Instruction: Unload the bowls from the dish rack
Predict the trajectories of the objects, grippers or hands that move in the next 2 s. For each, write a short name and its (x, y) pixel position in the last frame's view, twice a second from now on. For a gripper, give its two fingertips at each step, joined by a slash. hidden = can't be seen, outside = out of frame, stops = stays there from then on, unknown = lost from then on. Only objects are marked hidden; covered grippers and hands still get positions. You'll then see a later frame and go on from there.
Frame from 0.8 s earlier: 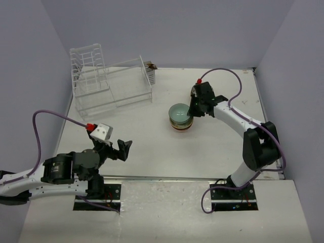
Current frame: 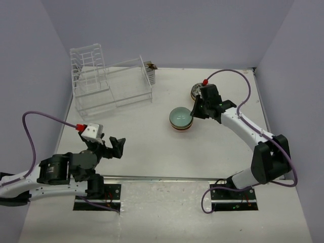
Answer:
robot's left gripper: (105, 133)/(125, 138) (117, 132)/(137, 135) (96, 113)/(115, 107) (79, 119)/(99, 115) (80, 120)/(101, 118)
robot's right gripper: (191, 114)/(194, 115) (219, 110)/(238, 114) (233, 127)/(254, 131) (237, 134)/(257, 136) (232, 132)/(252, 135)

